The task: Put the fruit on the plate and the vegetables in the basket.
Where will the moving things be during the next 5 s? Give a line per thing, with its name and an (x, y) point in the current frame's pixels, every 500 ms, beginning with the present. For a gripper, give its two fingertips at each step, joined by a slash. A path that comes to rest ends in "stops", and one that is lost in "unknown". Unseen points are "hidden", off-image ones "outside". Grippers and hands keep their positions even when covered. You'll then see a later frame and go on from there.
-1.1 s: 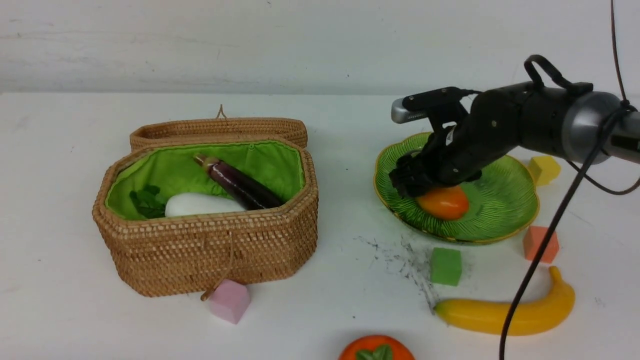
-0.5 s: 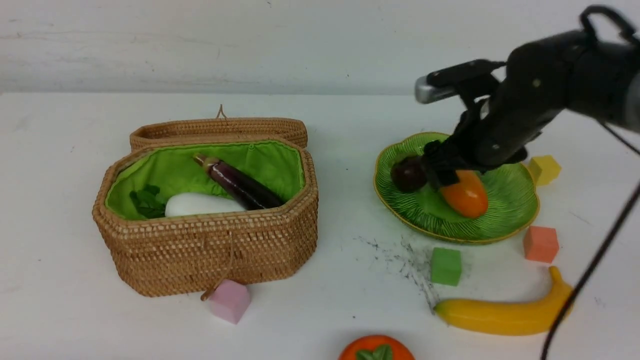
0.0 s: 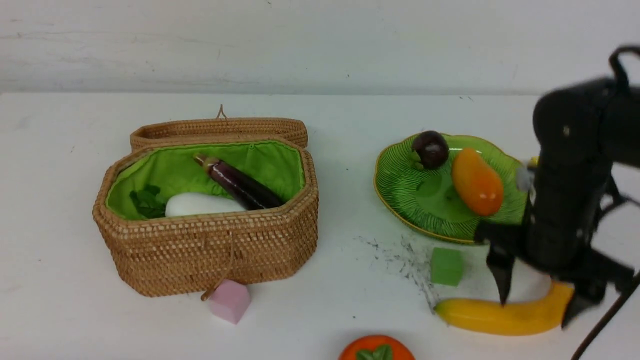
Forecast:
orange mango: (477, 182) (461, 181) (456, 177) (456, 177) (456, 177) (453, 178) (449, 179) hidden hidden hidden hidden
yellow banana: (510, 311) (510, 311) (511, 328) (522, 210) (516, 157) (489, 190) (476, 200) stops
robot's right gripper: (501, 298)/(558, 318) (501, 294)/(548, 327) (505, 321)/(537, 336) (562, 151)/(592, 155) (493, 155)/(517, 154) (489, 169)/(526, 174) (430, 169)/(474, 172) outside/(389, 349) outside/(390, 349) (377, 305)/(430, 291) outside

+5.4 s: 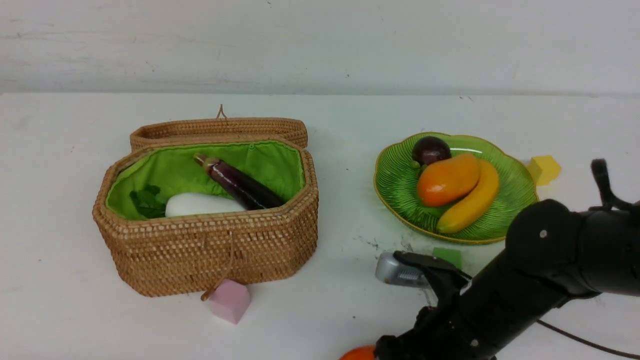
orange mango: (449, 179) (449, 179) (448, 183) (453, 186) (464, 183) stops
yellow banana: (476, 200) (476, 200) (476, 200) (476, 201) (488, 200) stops
orange persimmon with green leaves: (369, 359) (373, 297) (403, 171) (409, 168) (419, 193) (419, 195) (415, 191) stops
robot's right gripper: outside (368, 317)/(401, 317) (404, 151)/(430, 167) (401, 147)/(432, 168) (441, 106)/(471, 112) (592, 120)/(592, 120) (623, 289)/(623, 289) outside outside stops

